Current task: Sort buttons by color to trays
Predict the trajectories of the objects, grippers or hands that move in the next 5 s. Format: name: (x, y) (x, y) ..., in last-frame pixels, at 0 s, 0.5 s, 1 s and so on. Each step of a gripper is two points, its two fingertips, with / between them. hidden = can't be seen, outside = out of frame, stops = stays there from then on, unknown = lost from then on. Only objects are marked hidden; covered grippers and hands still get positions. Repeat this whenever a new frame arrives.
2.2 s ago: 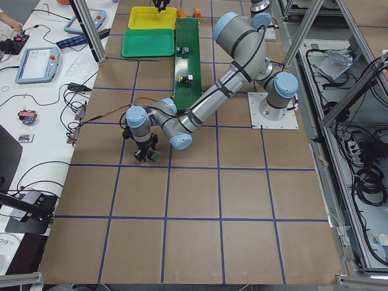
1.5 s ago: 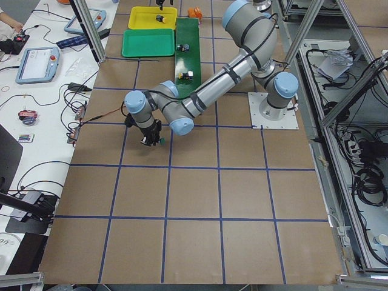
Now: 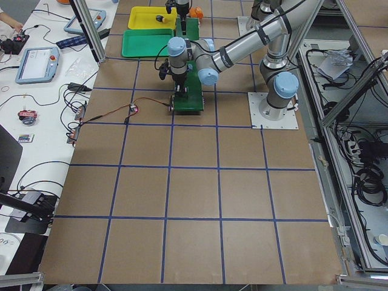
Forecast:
green push button: (181, 92) (181, 89) (181, 86) (181, 84) (181, 81) (181, 79) (181, 76) (181, 73) (181, 71) (181, 68) (181, 66)
yellow push button: (186, 67) hidden hidden (186, 60) (186, 59) (186, 56) (186, 54) (186, 52) (186, 49) (186, 47) (185, 45)
robot's left gripper: (181, 96)/(182, 90) (186, 94)/(188, 82) (183, 84)/(185, 70) (178, 71)/(178, 58) (178, 65)/(177, 53) (178, 62)/(177, 50) stops
robot's right gripper: (184, 36)/(184, 28) (184, 42)/(184, 34) (184, 42)/(184, 38) (177, 35)/(177, 31) (160, 35)/(160, 31) (158, 37)/(158, 32) (161, 28)/(161, 19) (173, 23)/(173, 14) (179, 37)/(179, 28) (183, 46)/(183, 37) (185, 50)/(185, 41)

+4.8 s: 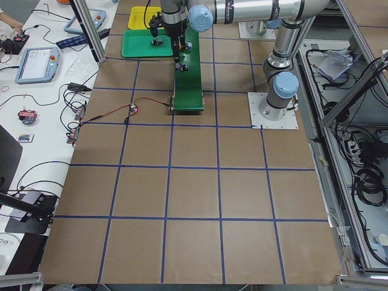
green push button: (181, 67) (181, 65) (181, 62) (182, 60) (182, 58) (182, 56) (182, 54) (182, 52) (182, 50) (182, 48) (182, 46)
yellow push button: (186, 46) (185, 44) hidden hidden hidden hidden (156, 24) stops
robot's left gripper: (177, 62)/(176, 50) (177, 62)/(176, 50) (178, 61)/(176, 49) (179, 57)/(177, 45) (179, 53)/(177, 41) (179, 53)/(177, 41) (178, 52)/(176, 40) (175, 50)/(174, 38) stops
robot's right gripper: (184, 49)/(184, 40) (186, 48)/(186, 44) (180, 36)/(180, 32) (169, 17)/(170, 13) (158, 19)/(160, 15) (153, 19)/(156, 14) (153, 11)/(157, 3) outside (176, 18)/(176, 10) (179, 34)/(179, 26) (178, 46)/(179, 37)

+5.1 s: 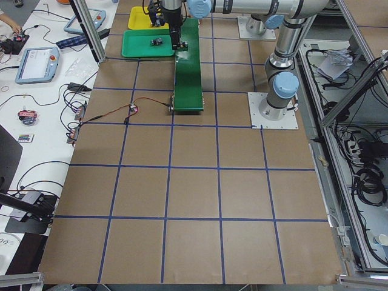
green push button: (182, 45) (183, 44) (184, 43) (174, 40) (161, 38) (154, 40) (151, 45) stops
robot's right gripper: (178, 47)/(179, 38) (178, 50)/(179, 43) (181, 47)/(182, 43) (172, 37)/(174, 34) (156, 36)/(158, 32) (149, 40)/(150, 36) (150, 34)/(152, 27) (167, 7)/outside outside outside outside

